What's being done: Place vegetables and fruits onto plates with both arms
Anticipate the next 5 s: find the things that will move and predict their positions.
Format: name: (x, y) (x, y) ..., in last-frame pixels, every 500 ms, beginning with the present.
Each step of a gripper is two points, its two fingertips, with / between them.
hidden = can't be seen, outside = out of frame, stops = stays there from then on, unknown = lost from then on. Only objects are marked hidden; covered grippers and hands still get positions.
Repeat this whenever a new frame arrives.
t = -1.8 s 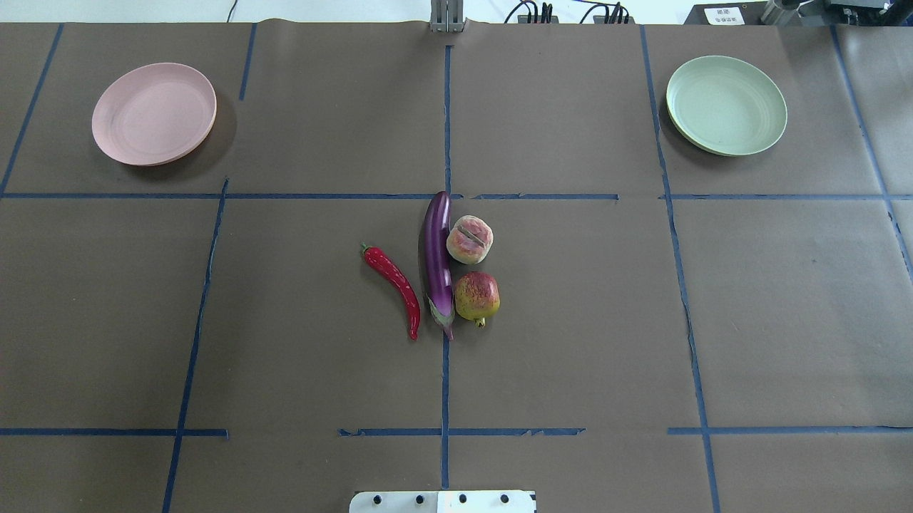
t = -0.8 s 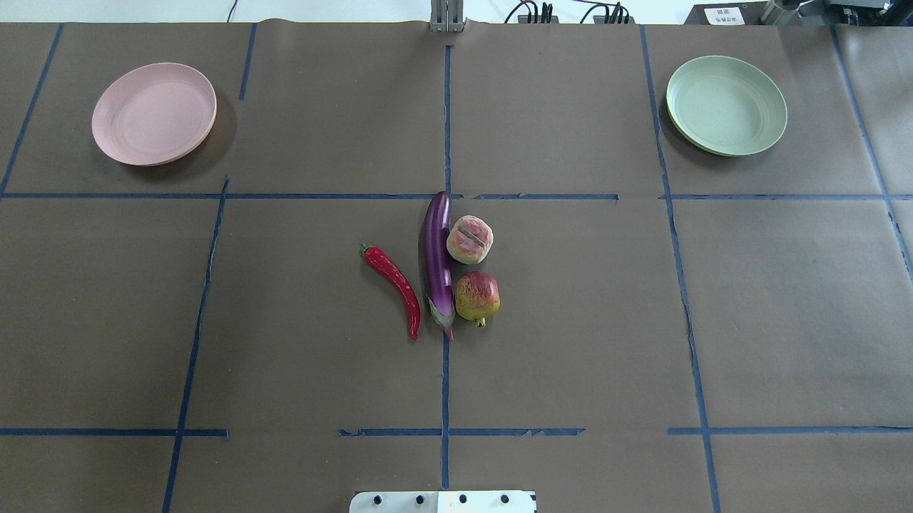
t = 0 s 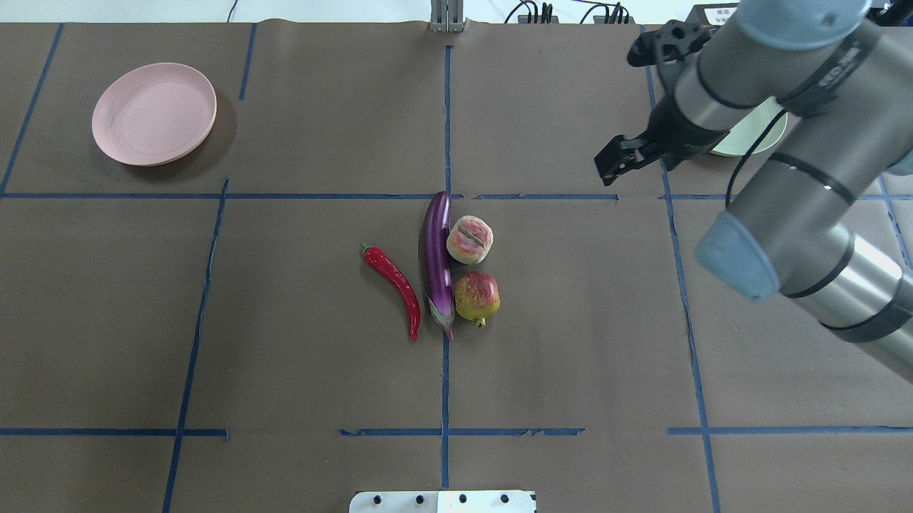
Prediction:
pink peach: (471, 239) (471, 239) (471, 239) (471, 239) (483, 216) (520, 171) (644, 114) (734, 100) (749, 120) stops
robot's right gripper: (601, 180)/(656, 167) (480, 198)/(536, 189) (440, 221)/(492, 214) (443, 243)/(491, 234) (450, 231)/(493, 225) (518, 149)/(561, 140) (653, 90)/(691, 76) (715, 112)/(749, 98) (722, 121)/(760, 106) (696, 96)/(740, 84) (633, 103)/(684, 98)

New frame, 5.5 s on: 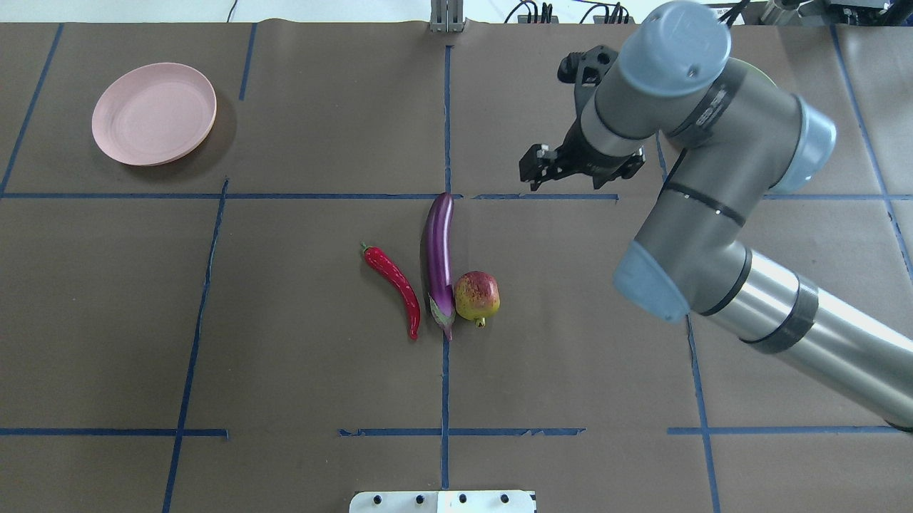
red-green pomegranate: (476, 296) (476, 296) (476, 296) (476, 296) (492, 261) (555, 179) (651, 101) (696, 94) (698, 103) stops
robot's left gripper: outside outside outside outside outside outside outside outside outside outside (9, 153)/(63, 171)
robot's right gripper: (531, 188)/(588, 187) (457, 259)/(514, 257) (439, 277)/(494, 274) (451, 295)/(503, 289) (458, 281)/(499, 277) (522, 176)/(564, 168) (636, 96)/(673, 84) (680, 98)/(715, 86) (689, 90)/(735, 76) (760, 72)/(809, 61) (906, 116)/outside

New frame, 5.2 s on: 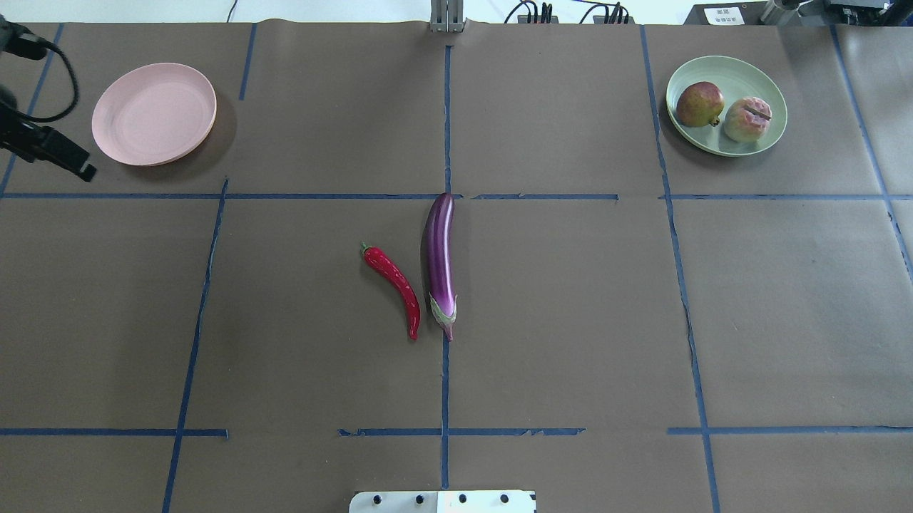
purple eggplant: (441, 264) (441, 264) (441, 264) (441, 264) (441, 264) (441, 264) (418, 235) (240, 106) (177, 101) (154, 118) (154, 118)
robot's left gripper: (80, 166)/(132, 184) (231, 203)/(286, 211) (357, 229)/(412, 230) (400, 247)/(452, 248) (421, 262)/(452, 263) (428, 266)/(452, 267) (385, 193)/(403, 192) (229, 108)/(247, 108) (161, 103)/(176, 105) (151, 102)/(197, 109) (191, 107)/(246, 106)

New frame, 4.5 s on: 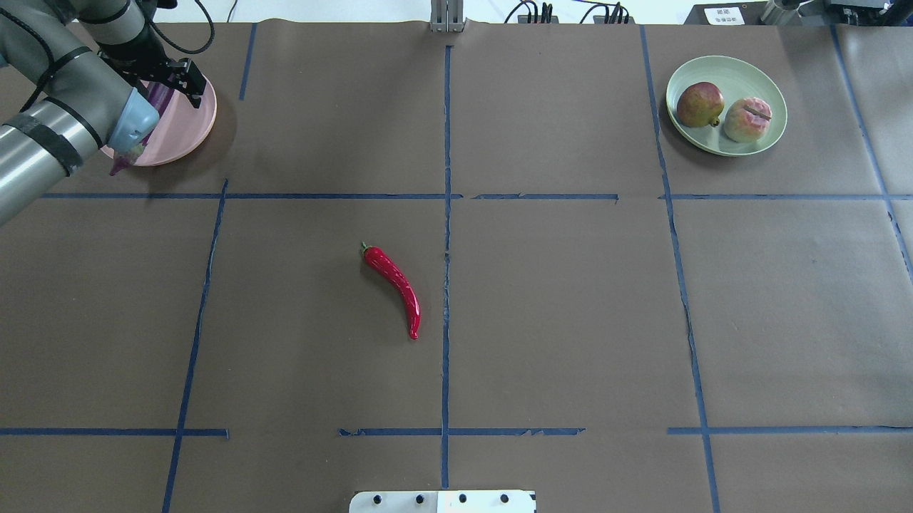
red chili pepper: (397, 286) (397, 286) (397, 286) (397, 286) (397, 286) (395, 288) (361, 254) (265, 186) (180, 130) stops
robot's left gripper: (151, 102)/(196, 109) (191, 107)/(246, 106) (295, 240)/(351, 228) (346, 303)/(396, 279) (367, 289)/(411, 264) (381, 276)/(399, 267) (338, 222)/(352, 219) (219, 135)/(233, 136) (184, 120)/(197, 122) (161, 103)/(195, 107) (102, 80)/(156, 86)

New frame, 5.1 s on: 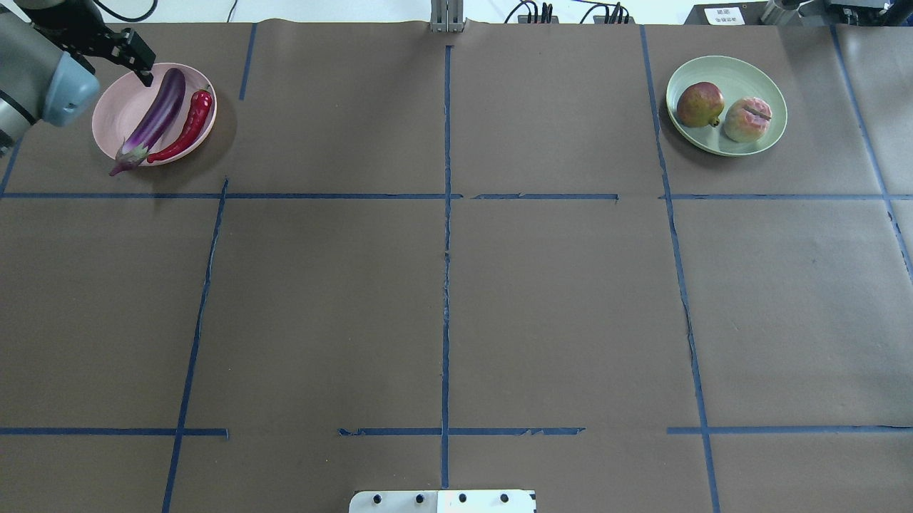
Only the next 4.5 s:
robot's left gripper: (90, 78)/(145, 86) outside outside outside outside stops

